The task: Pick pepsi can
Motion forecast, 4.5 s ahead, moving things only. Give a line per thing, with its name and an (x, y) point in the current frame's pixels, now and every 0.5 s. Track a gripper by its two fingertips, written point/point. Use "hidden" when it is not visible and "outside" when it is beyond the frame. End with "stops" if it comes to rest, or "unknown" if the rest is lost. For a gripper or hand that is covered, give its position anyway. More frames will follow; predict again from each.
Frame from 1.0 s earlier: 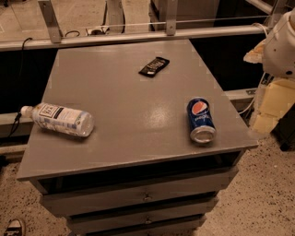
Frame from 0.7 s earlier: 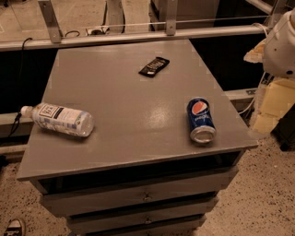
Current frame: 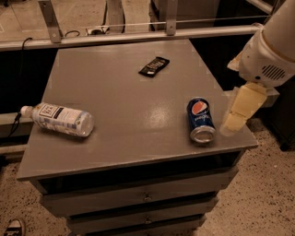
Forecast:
blue Pepsi can: (201, 120) (201, 120) (201, 120) (201, 120) (202, 120) (206, 119) (209, 119) (203, 112) (184, 91) (176, 73)
robot gripper with yellow fingers: (226, 133)/(229, 66) (197, 128)/(219, 76) (181, 123)/(214, 85) (179, 123)/(219, 94) (178, 126)/(224, 104) (181, 128)/(224, 112) (187, 126)/(221, 113) (185, 117)/(213, 105) (166, 95)/(193, 85) (158, 78)/(182, 68)

